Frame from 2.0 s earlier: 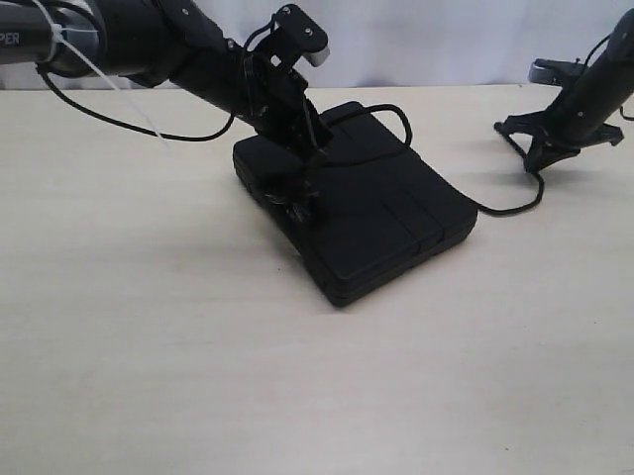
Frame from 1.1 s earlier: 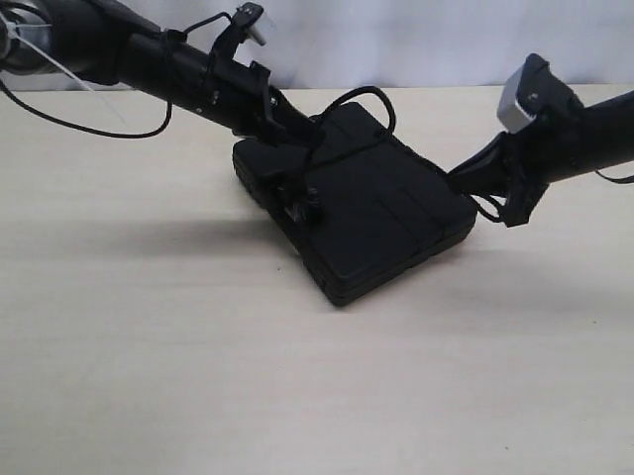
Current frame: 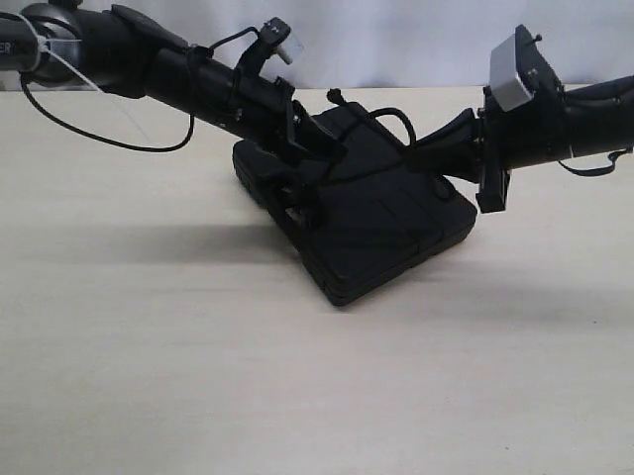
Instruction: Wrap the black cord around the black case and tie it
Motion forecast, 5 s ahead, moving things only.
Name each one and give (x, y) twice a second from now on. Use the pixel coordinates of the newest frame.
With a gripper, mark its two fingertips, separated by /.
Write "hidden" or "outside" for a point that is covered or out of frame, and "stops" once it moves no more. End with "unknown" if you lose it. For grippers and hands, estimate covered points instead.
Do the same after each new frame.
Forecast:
black cord: (354, 157) (353, 158) (348, 146) (348, 147) (352, 152) (358, 164) (362, 175) (365, 177) (380, 160) (402, 146) (404, 150)
robot's left gripper: (345, 154)/(346, 155) (345, 125)/(363, 149) (281, 70)/(302, 93) (340, 79)/(359, 98) (360, 90)/(360, 90) (363, 93)/(364, 94) (368, 92)/(368, 92) (370, 93)/(370, 94) (339, 75)/(354, 92) (252, 192)/(281, 207) (256, 205)/(293, 206)
robot's right gripper: (404, 163)/(405, 160) (380, 156)/(381, 153) (379, 145)/(380, 142) (378, 143)/(380, 140) (383, 150)/(389, 140) (446, 146)/(467, 113) (390, 149)/(400, 101) (389, 132)/(392, 123) (447, 65)/(451, 63) (537, 40)/(542, 39) (532, 49)/(537, 48)

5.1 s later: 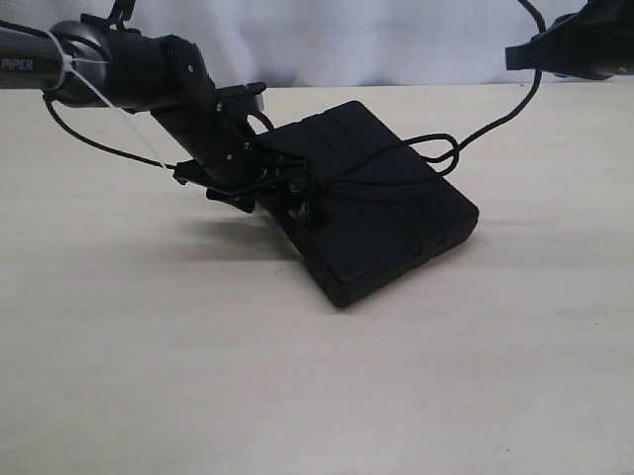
black plastic case: (355, 202) (321, 207) (258, 225) (245, 233) (258, 218) (264, 203) (261, 195) stops
black cord: (404, 150) (407, 150) (412, 162) (408, 187) (402, 194) (400, 192) (396, 189) stops
robot's left gripper: (257, 205)/(293, 205) (262, 208)/(293, 205) (185, 183)/(198, 184) (183, 193)/(195, 192) (189, 189)/(201, 187) (195, 182)/(207, 179) (190, 178)/(215, 173) (178, 133)/(178, 133) (95, 128)/(96, 128) outside outside
robot's right gripper: (532, 49)/(537, 48) (534, 48)/(539, 47) (619, 106)/(624, 107) outside outside outside (589, 188)/outside (618, 158)/(624, 158) (627, 149)/(632, 147) outside outside

